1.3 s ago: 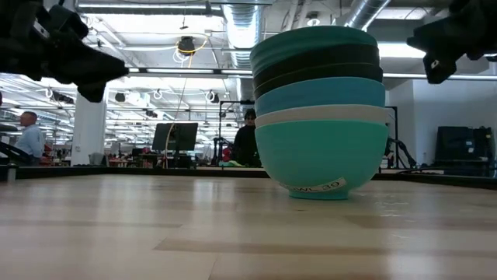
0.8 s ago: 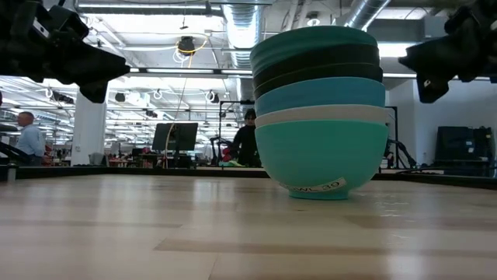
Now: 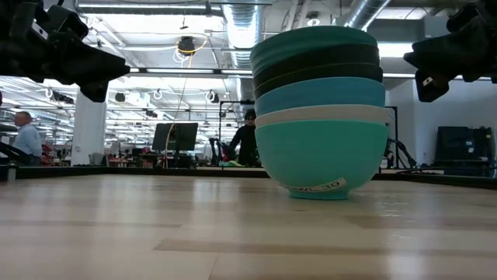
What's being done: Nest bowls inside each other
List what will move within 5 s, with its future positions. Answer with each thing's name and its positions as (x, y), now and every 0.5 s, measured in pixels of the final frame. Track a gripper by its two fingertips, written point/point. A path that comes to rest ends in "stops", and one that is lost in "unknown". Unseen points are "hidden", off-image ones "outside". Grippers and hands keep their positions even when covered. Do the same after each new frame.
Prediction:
robot's left gripper: (129, 71)/(124, 65) (128, 69)/(123, 63) (114, 48)/(106, 41) (123, 51)/(116, 46) (122, 48)/(115, 43) (126, 56)/(121, 52) (127, 62)/(122, 58) (135, 66)/(132, 63) (135, 61)/(132, 58) (131, 55)/(126, 52) (131, 56)/(126, 53)
robot's right gripper: (411, 50)/(402, 59) (424, 47)/(412, 55) (441, 64)/(425, 71) (439, 55)/(423, 63) (440, 30)/(424, 37) (414, 45)/(403, 52) (409, 48)/(399, 54) (402, 53)/(394, 57) (380, 57)/(377, 61) stops

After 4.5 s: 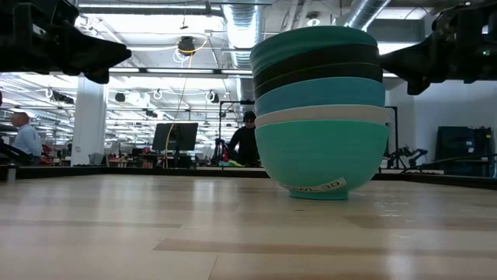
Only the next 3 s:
robot's left gripper: (131, 55)/(126, 52) (131, 56)/(126, 53) (130, 69)/(125, 66) stops

